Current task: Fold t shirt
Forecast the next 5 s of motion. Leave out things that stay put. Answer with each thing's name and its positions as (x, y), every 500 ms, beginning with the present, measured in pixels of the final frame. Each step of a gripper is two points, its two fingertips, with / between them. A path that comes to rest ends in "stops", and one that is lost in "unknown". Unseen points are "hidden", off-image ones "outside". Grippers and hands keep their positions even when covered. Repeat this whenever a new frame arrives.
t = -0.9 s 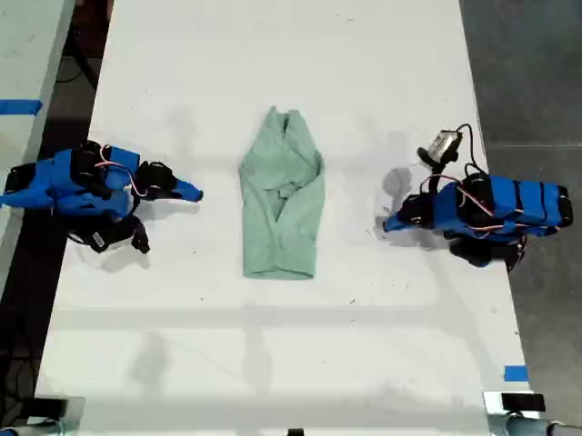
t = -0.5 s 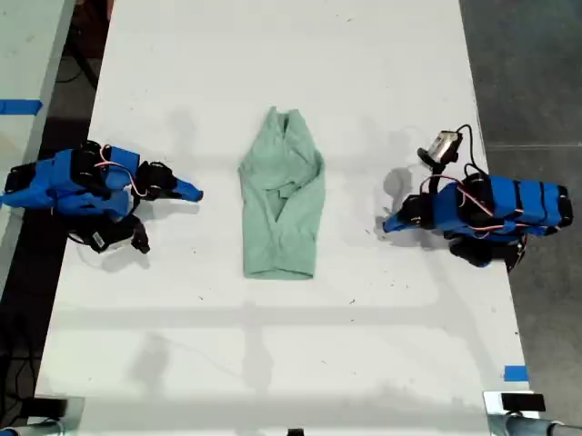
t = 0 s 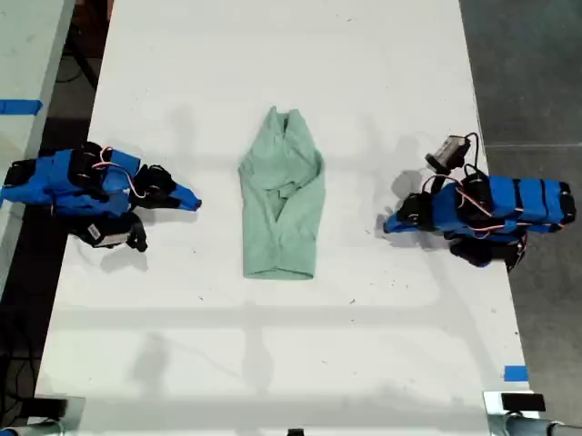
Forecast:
light green t-shirt: (281, 199) (281, 199) (281, 199) (281, 199) (278, 208) (278, 196) (278, 183) stops
robot's left gripper: (199, 207)/(199, 207) (227, 250)/(237, 249) (248, 267)/(262, 268) (259, 269)/(260, 269) (260, 274)/(261, 274) (261, 239)/(262, 240) (254, 149)/(261, 148) (219, 85)/(220, 84) (179, 136)/(179, 136) (177, 191)/(177, 191) (202, 204)/(203, 204)
robot's right gripper: (389, 227)/(390, 227) (339, 243)/(346, 243) (315, 261)/(334, 259) (315, 263)/(330, 261) (311, 269)/(314, 268) (288, 234)/(291, 234) (293, 145)/(302, 147) (343, 99)/(358, 105) (391, 167)/(391, 168) (388, 213)/(389, 213) (395, 222)/(396, 222)

